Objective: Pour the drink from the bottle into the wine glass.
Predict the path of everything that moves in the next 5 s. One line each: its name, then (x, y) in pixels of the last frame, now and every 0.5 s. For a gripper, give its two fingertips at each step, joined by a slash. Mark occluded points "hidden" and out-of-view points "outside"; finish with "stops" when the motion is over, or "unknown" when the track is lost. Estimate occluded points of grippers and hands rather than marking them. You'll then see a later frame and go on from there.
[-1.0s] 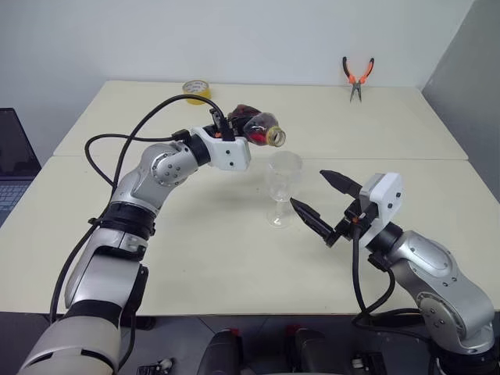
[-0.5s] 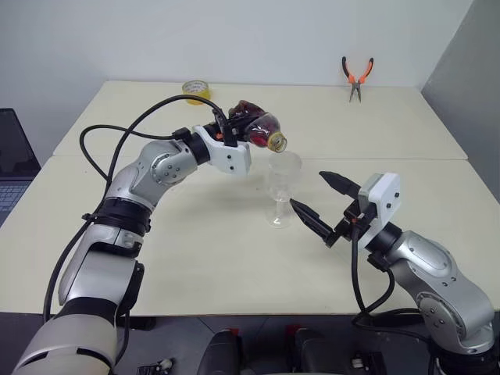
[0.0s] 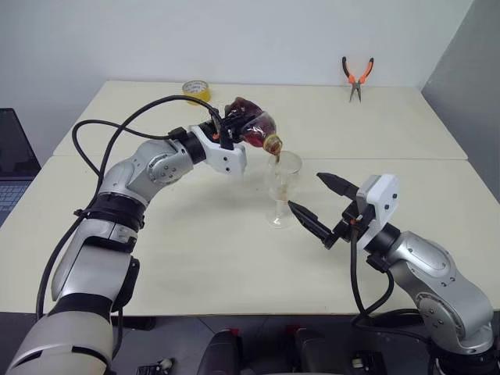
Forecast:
plastic bottle of dark drink: (252, 123) (252, 123) (254, 122) (255, 120) (257, 118) (257, 118) (256, 118) (259, 124) (235, 123) (209, 136) (192, 148)
left gripper: (245, 132)/(257, 114) (247, 133)/(258, 115) (248, 132)/(260, 115) (249, 129)/(262, 112) (250, 127)/(262, 109) (250, 127)/(262, 109) (249, 127)/(261, 109) (253, 133)/(263, 115) (224, 123)/(242, 129) (195, 136)/(219, 143) (179, 149)/(202, 152)
right gripper: (287, 201)/(316, 174) (287, 201)/(316, 174) (287, 202)/(316, 175) (285, 203)/(314, 176) (285, 203)/(313, 176) (285, 204)/(314, 177) (285, 204)/(314, 177) (285, 205)/(313, 178) (283, 209)/(310, 179) (277, 217)/(303, 185) (272, 226)/(296, 191)

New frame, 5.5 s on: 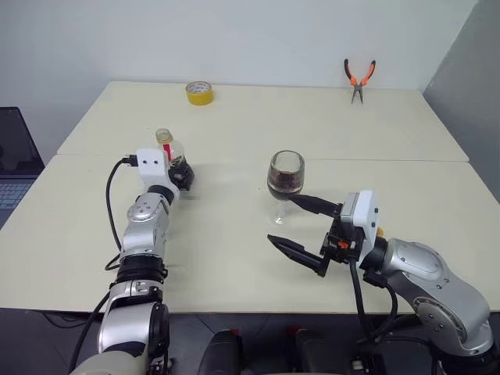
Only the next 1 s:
left gripper: (163, 161)/(185, 161) (150, 172)/(184, 171) (138, 186)/(178, 185)
right gripper: (267, 235)/(288, 197) (287, 228)/(312, 198) (312, 218)/(341, 198)

